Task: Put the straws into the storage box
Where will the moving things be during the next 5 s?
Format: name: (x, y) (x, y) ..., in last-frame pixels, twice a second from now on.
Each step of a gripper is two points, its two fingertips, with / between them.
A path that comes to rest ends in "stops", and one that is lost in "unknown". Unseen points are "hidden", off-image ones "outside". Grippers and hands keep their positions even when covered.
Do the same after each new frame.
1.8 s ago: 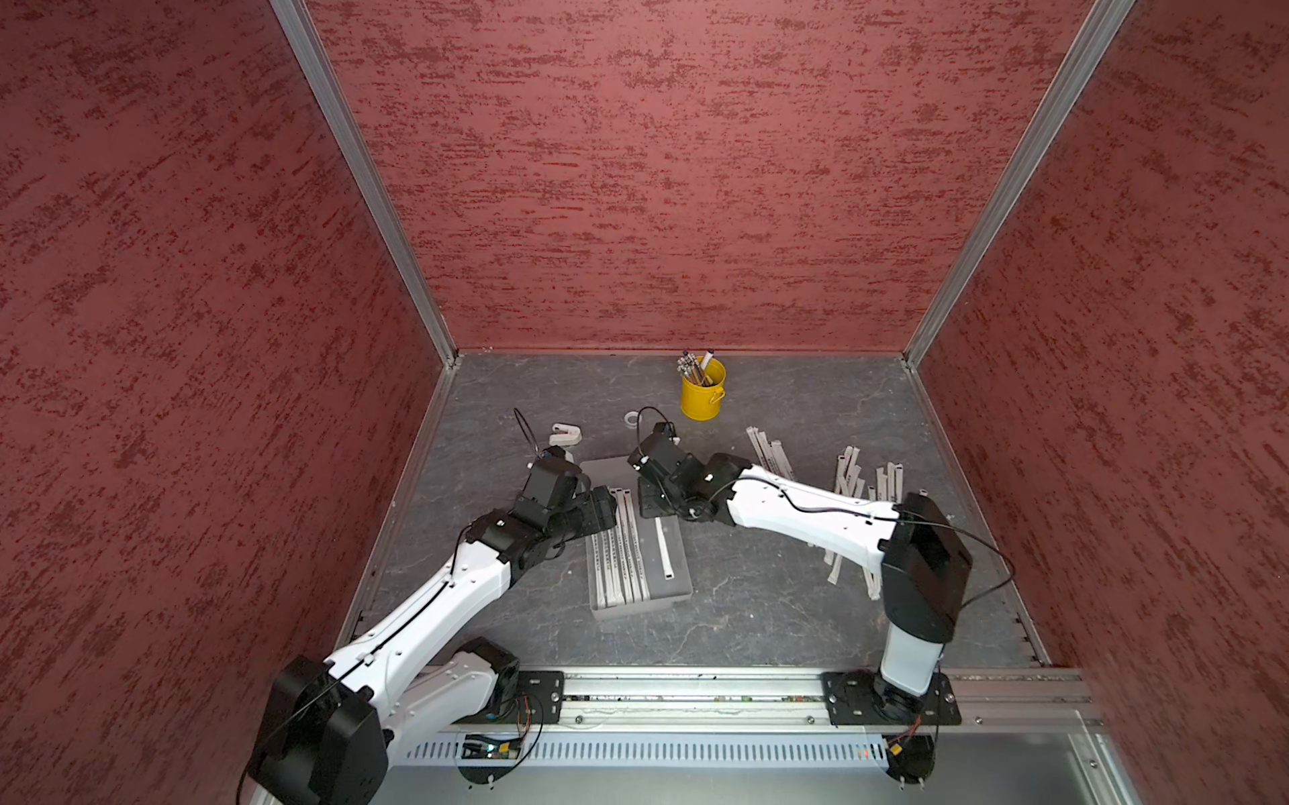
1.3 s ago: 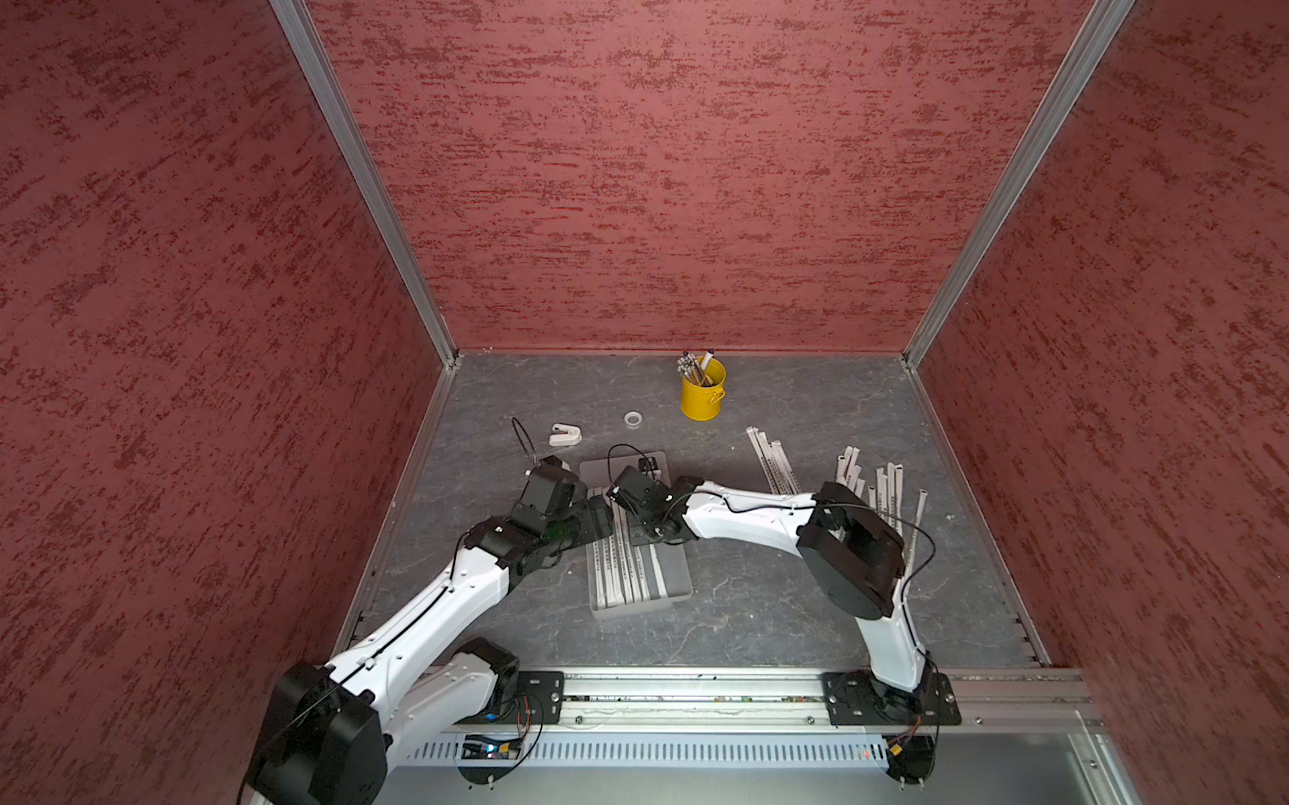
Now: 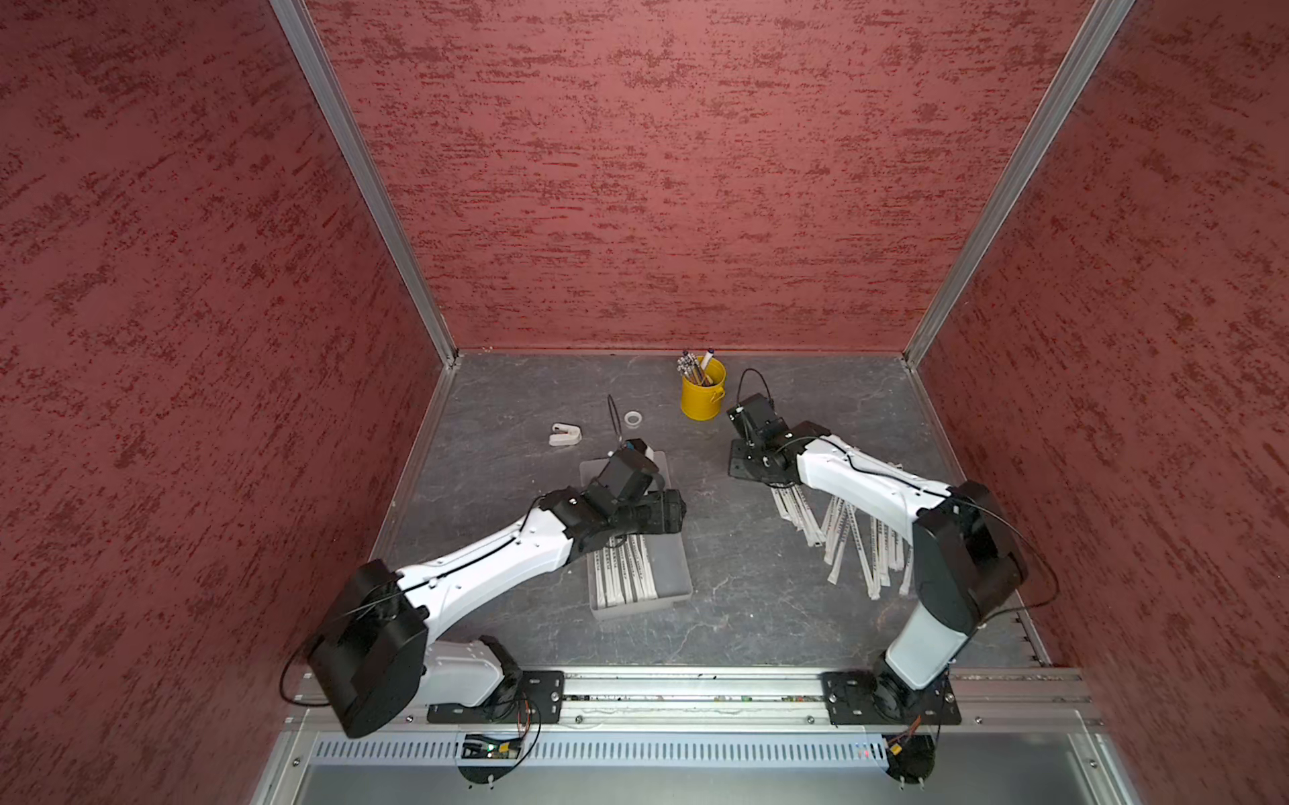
white wrapped straw: (767, 475) (755, 488) (742, 500) (737, 505) (736, 512) (733, 515) (730, 514) (691, 527) (662, 539) (654, 541) (651, 541)
robot's left gripper: (642, 510)/(684, 509) (672, 512)/(714, 514) (657, 512)/(699, 512) (610, 514)/(651, 507) (586, 515)/(628, 505) (590, 520)/(632, 511) (595, 523)/(636, 515) (590, 518)/(631, 509) (587, 528)/(628, 518) (588, 527)/(629, 517) (610, 507)/(650, 500)
robot's right gripper: (739, 466)/(751, 467) (758, 464)/(769, 465) (746, 488)/(751, 488) (733, 485)/(738, 485) (694, 484)/(696, 484) (726, 476)/(745, 476) (725, 486)/(732, 486) (702, 480)/(704, 480) (652, 507)/(653, 507) (647, 517)/(649, 517) (660, 500)/(674, 500)

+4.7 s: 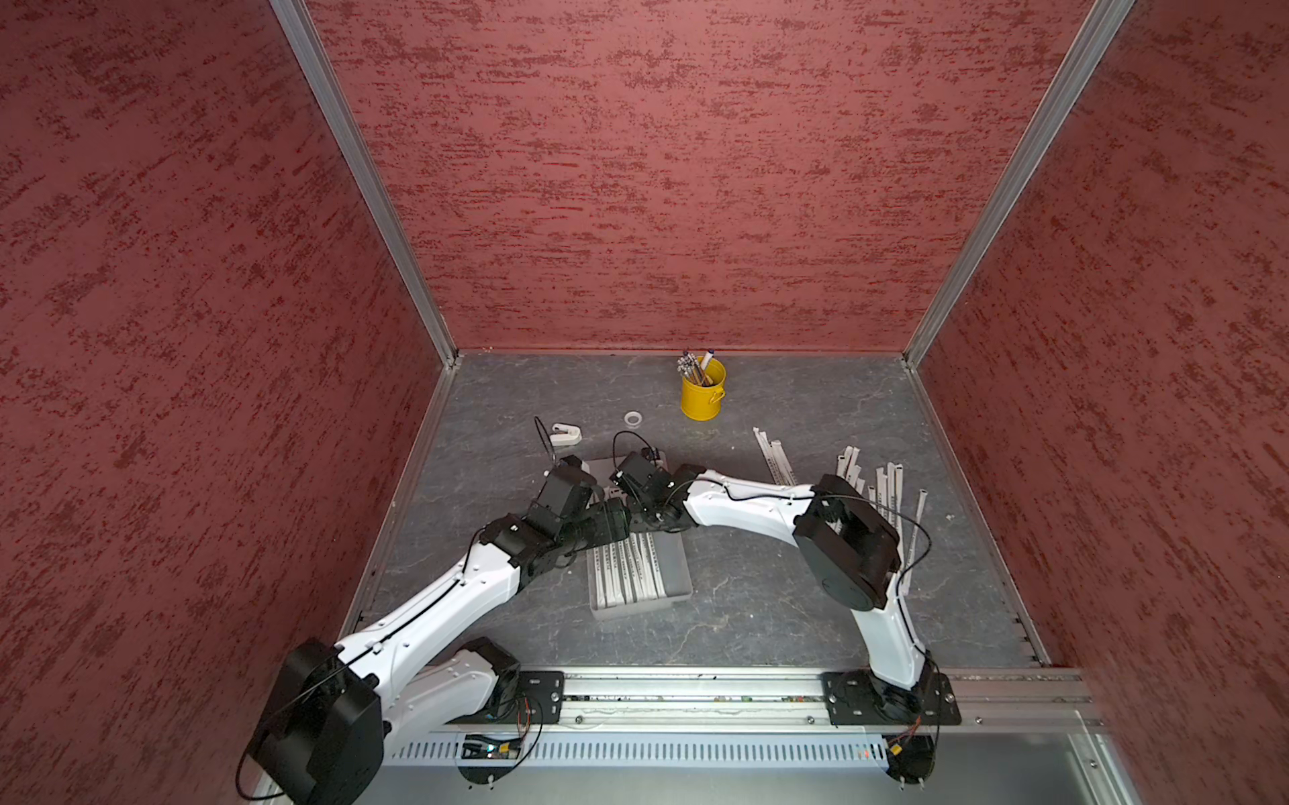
white wrapped straw: (779, 479) (779, 479) (779, 479) (753, 495) (749, 497) (731, 508) (665, 531) stops
robot's left gripper: (588, 526)/(629, 516) (643, 499)/(685, 497) (676, 508)/(719, 511) (656, 509)/(699, 510) (612, 517)/(655, 512) (594, 518)/(636, 510) (589, 522)/(629, 511) (595, 527)/(635, 516) (599, 530)/(639, 519) (600, 525)/(641, 515) (688, 506)/(729, 506)
robot's right gripper: (643, 517)/(650, 516) (714, 467)/(732, 469) (761, 474)/(778, 475) (745, 503)/(755, 503) (746, 473)/(758, 475) (738, 478)/(739, 478) (648, 488)/(648, 488) (650, 506)/(650, 506) (654, 510)/(654, 510) (653, 504)/(662, 504) (758, 468)/(770, 470)

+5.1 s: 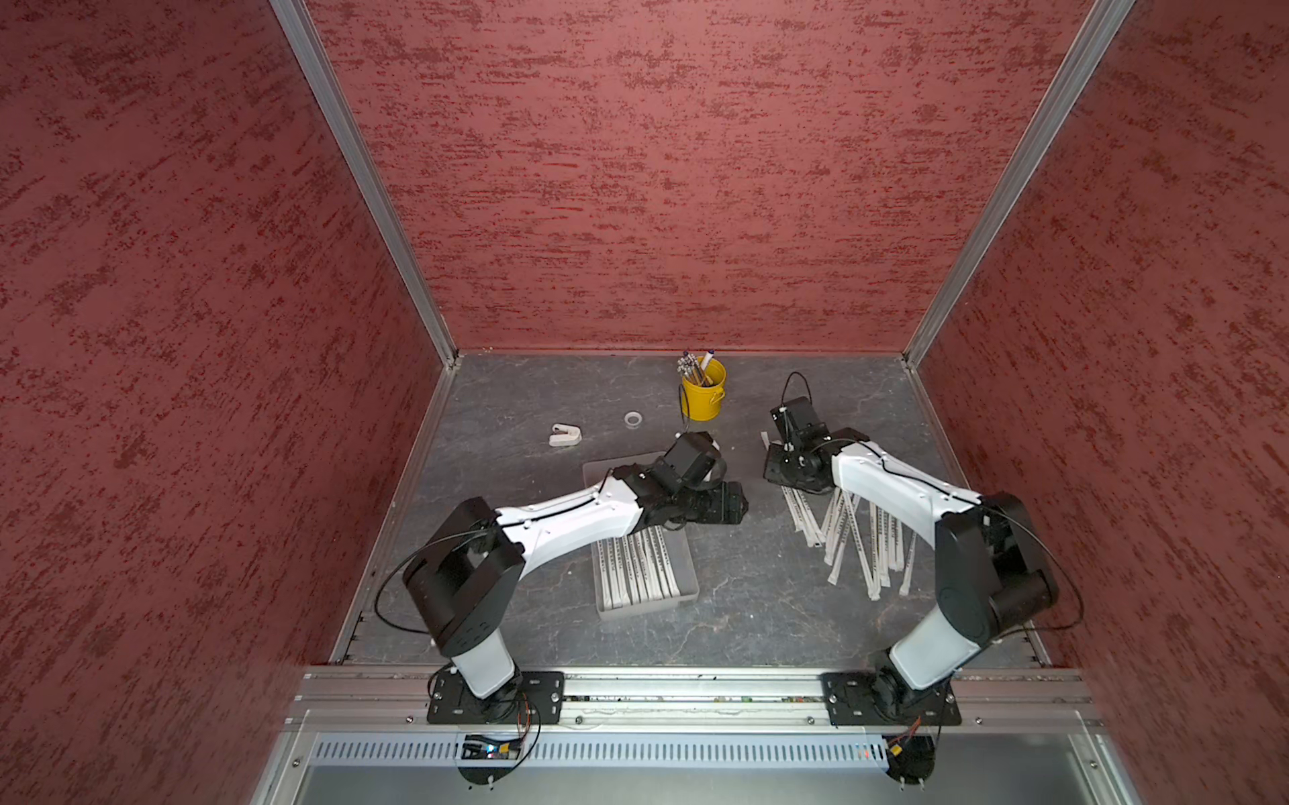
white wrapped straw: (783, 481) (783, 481) (778, 482) (751, 487) (691, 515) (667, 533) stops
white wrapped straw: (794, 493) (794, 493) (793, 493) (792, 493) (792, 493) (792, 493) (792, 493) (792, 493) (788, 491) (764, 494) (727, 503)
robot's left gripper: (706, 507)/(747, 507) (726, 509)/(765, 508) (720, 513)/(758, 512) (658, 490)/(697, 485) (580, 527)/(619, 514) (583, 528)/(621, 514) (586, 520)/(624, 507) (663, 500)/(704, 499) (685, 509)/(726, 511) (646, 503)/(686, 500) (585, 507)/(625, 496)
robot's right gripper: (775, 472)/(784, 474) (777, 471)/(784, 472) (773, 472)/(777, 472) (755, 469)/(755, 469) (654, 493)/(654, 493) (664, 516)/(664, 516) (663, 518)/(668, 517) (751, 464)/(764, 466) (781, 490)/(793, 491) (771, 475)/(772, 475) (721, 493)/(721, 493)

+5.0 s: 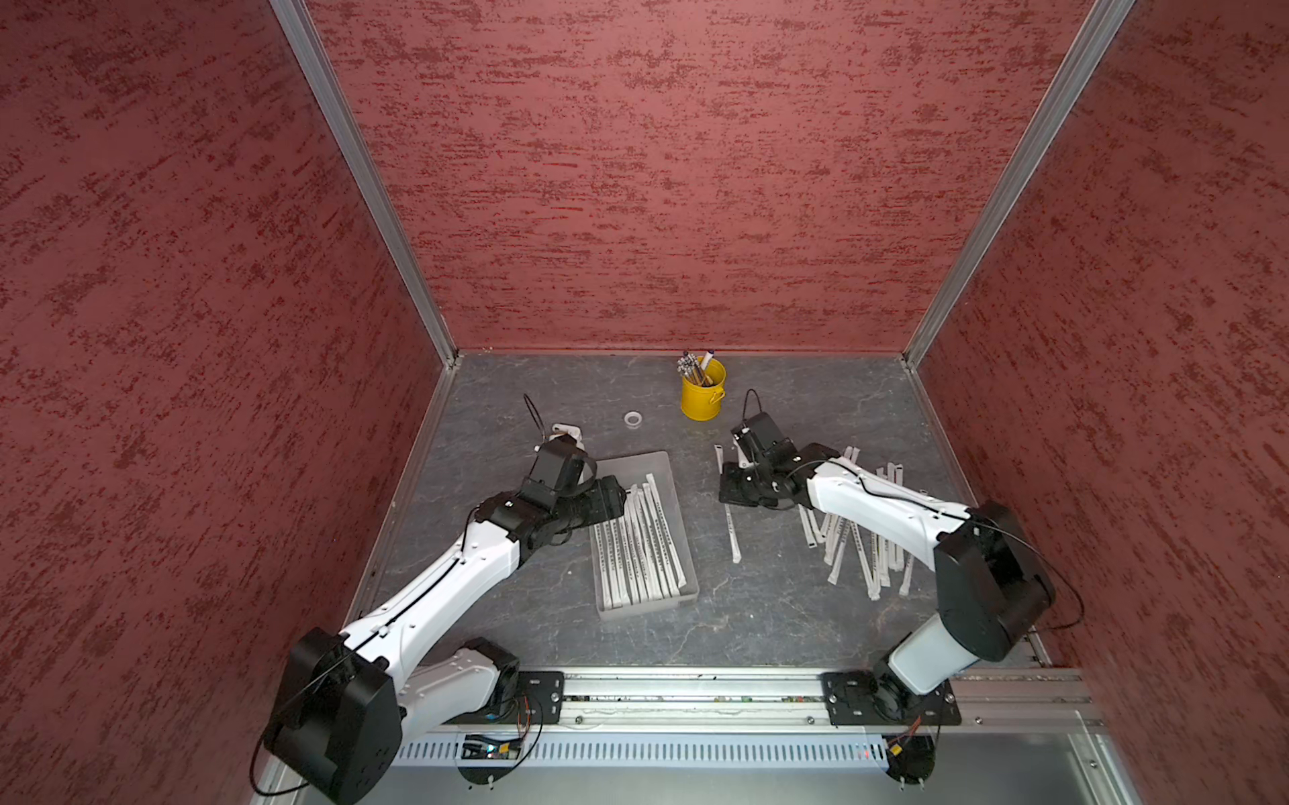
white wrapped straw: (727, 503) (672, 520) (673, 533) stops
white wrapped straw: (802, 491) (802, 491) (802, 491) (802, 491) (802, 491) (802, 491) (803, 490) (806, 489) (803, 489) (792, 491) (687, 504)
robot's left gripper: (585, 507)/(625, 496) (582, 515)/(622, 503) (584, 514)/(623, 502) (584, 514)/(623, 502) (584, 512)/(623, 500) (643, 498)/(686, 498) (667, 514)/(709, 516) (663, 511)/(705, 512) (650, 506)/(692, 506) (618, 506)/(659, 500) (569, 520)/(609, 506)
robot's right gripper: (721, 493)/(721, 493) (665, 509)/(666, 509) (674, 522)/(675, 522) (676, 526)/(679, 525) (668, 510)/(678, 508) (779, 473)/(790, 474) (788, 480)/(797, 481) (789, 484)/(798, 485) (800, 474)/(816, 477) (790, 475)/(790, 475) (656, 485)/(656, 485)

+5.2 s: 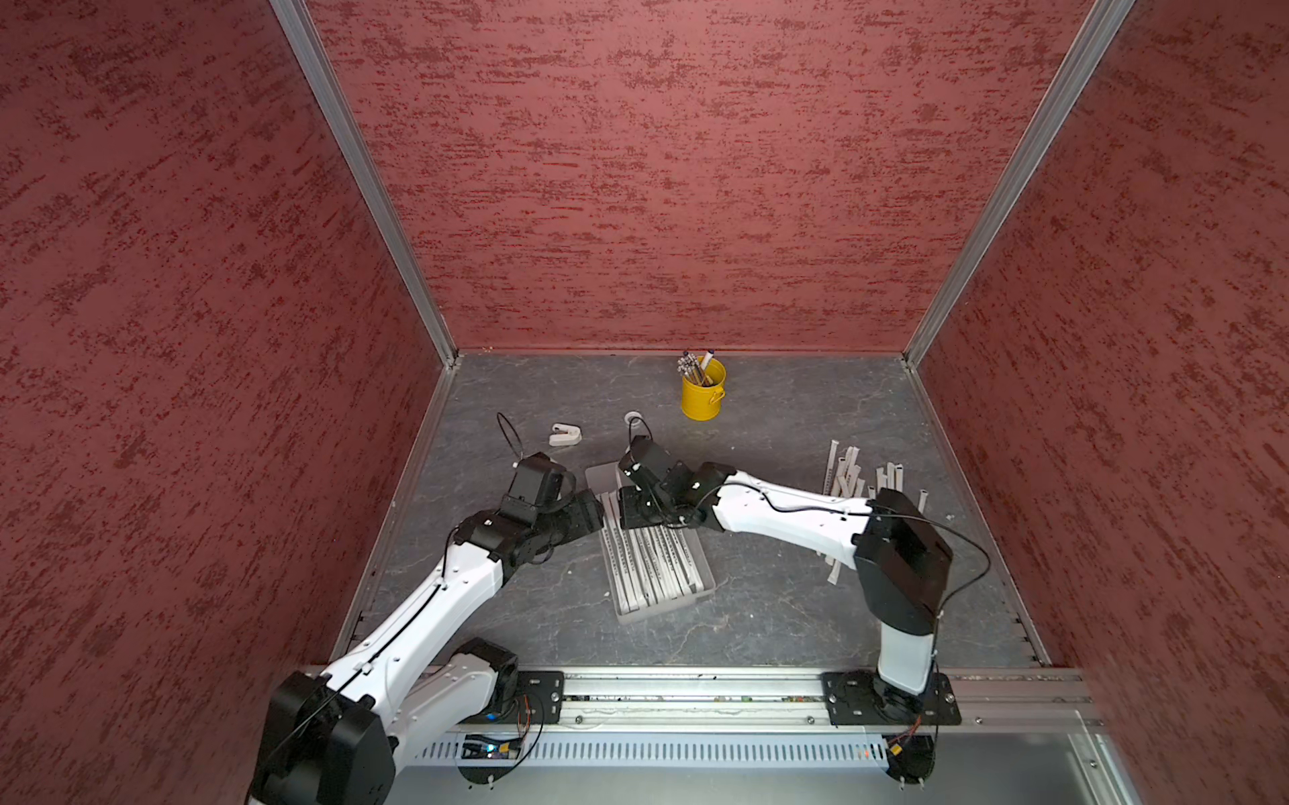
white wrapped straw: (644, 509) (633, 538) (630, 549) stops
white wrapped straw: (828, 489) (828, 489) (828, 489) (828, 489) (828, 489) (828, 489) (825, 489) (809, 492) (788, 500) (768, 510) (683, 513)
robot's left gripper: (563, 526)/(602, 510) (558, 528)/(596, 511) (557, 528)/(596, 511) (620, 509)/(662, 505) (677, 513)/(719, 517) (676, 514)/(719, 518) (673, 511)/(715, 514) (668, 512)/(710, 514) (647, 508)/(689, 508) (613, 514)/(655, 509) (569, 521)/(611, 510)
robot's right gripper: (626, 510)/(626, 510) (607, 537)/(607, 537) (605, 546)/(613, 546) (728, 478)/(740, 481) (805, 481)/(822, 486) (813, 481)/(828, 486) (819, 473)/(834, 478) (822, 477)/(827, 479) (771, 495)/(774, 495) (769, 493)/(770, 493) (685, 485)/(685, 484)

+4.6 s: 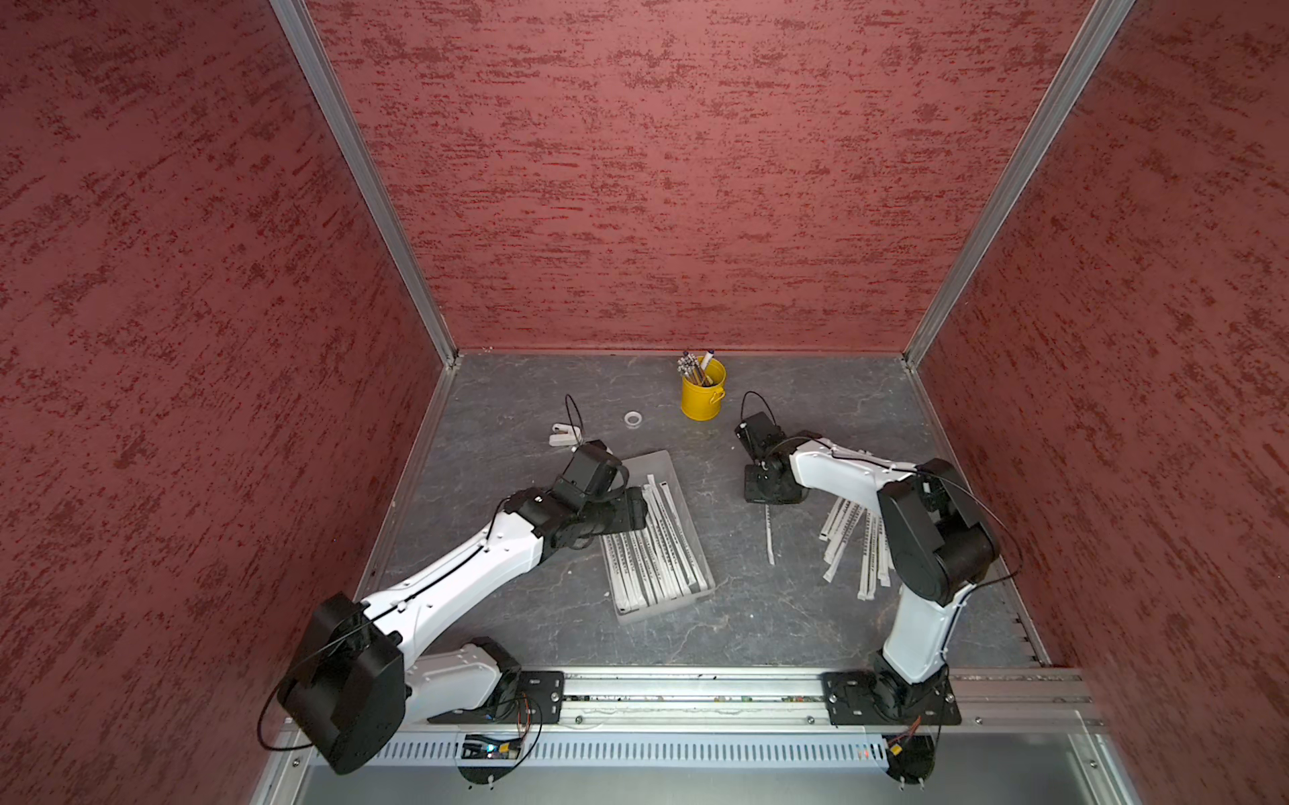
white wrapped straw: (767, 511) (671, 520) (628, 546) stops
white wrapped straw: (840, 495) (840, 495) (840, 495) (840, 495) (840, 495) (840, 495) (836, 496) (779, 504) (716, 512) (650, 530) (641, 545)
robot's left gripper: (604, 514)/(645, 508) (554, 532)/(596, 518) (544, 538)/(585, 522) (543, 538)/(585, 521) (604, 511)/(647, 508) (672, 510)/(714, 515) (669, 508)/(712, 512) (646, 506)/(688, 507) (571, 510)/(614, 499) (556, 529)/(598, 513) (557, 528)/(599, 513)
robot's right gripper: (765, 495)/(766, 495) (647, 499)/(648, 499) (618, 541)/(618, 541) (609, 539)/(618, 538) (745, 487)/(758, 489) (831, 484)/(852, 493) (835, 487)/(844, 491) (777, 497)/(780, 497) (723, 483)/(724, 483) (630, 526)/(630, 526) (624, 541)/(624, 541)

